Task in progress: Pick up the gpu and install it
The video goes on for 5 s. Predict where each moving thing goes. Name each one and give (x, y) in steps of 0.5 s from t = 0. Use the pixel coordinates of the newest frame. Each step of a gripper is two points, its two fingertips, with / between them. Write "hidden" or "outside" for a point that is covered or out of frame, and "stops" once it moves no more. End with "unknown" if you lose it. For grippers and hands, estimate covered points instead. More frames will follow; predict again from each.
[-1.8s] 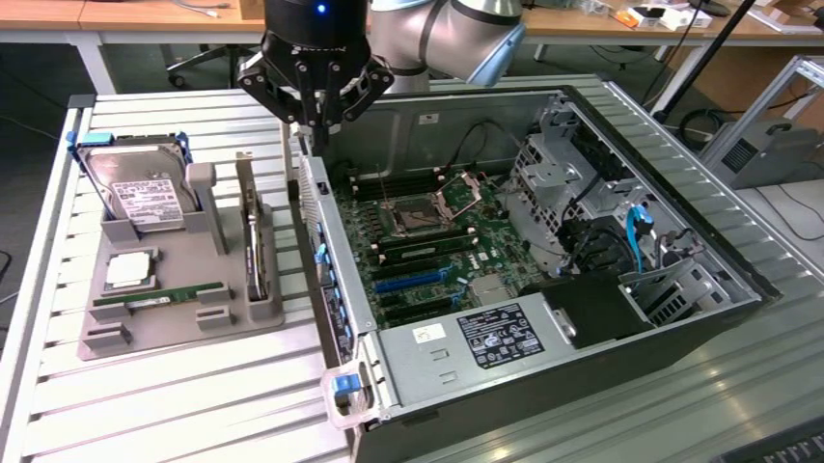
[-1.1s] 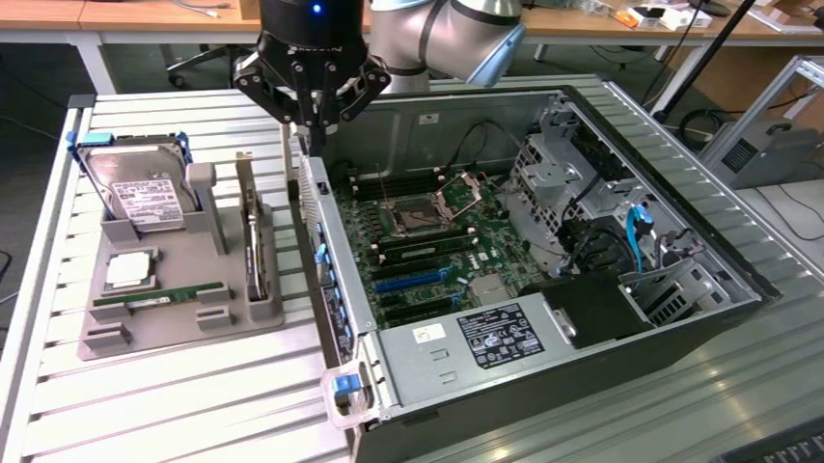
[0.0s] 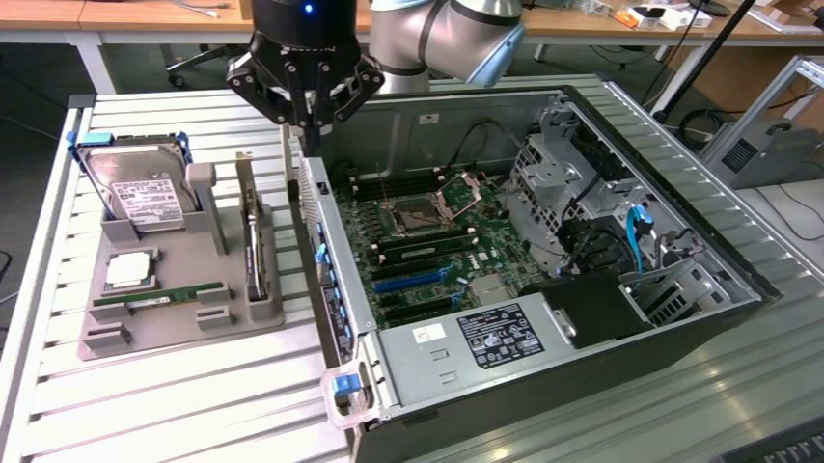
gripper: (346, 145)/(345, 145) (343, 146)/(342, 146) (341, 146)/(340, 146) (337, 146)/(337, 146) (334, 147)/(333, 147) (331, 147)/(331, 147) (328, 147)/(328, 147) (317, 148)/(317, 148) (307, 149)/(306, 149) (296, 150)/(296, 150) (294, 151)/(293, 151)

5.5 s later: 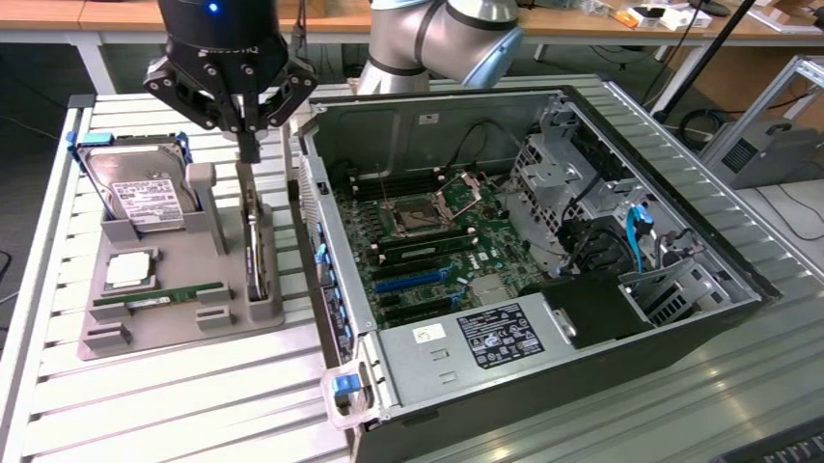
gripper: (290, 151)/(290, 151) (288, 151)/(287, 151) (283, 152)/(282, 152) (279, 152)/(278, 152) (274, 153)/(273, 153) (273, 153)/(272, 153) (273, 153)/(272, 153) (273, 153)/(272, 153) (280, 153)/(266, 154) (289, 151)/(256, 153) (292, 150)/(252, 153)

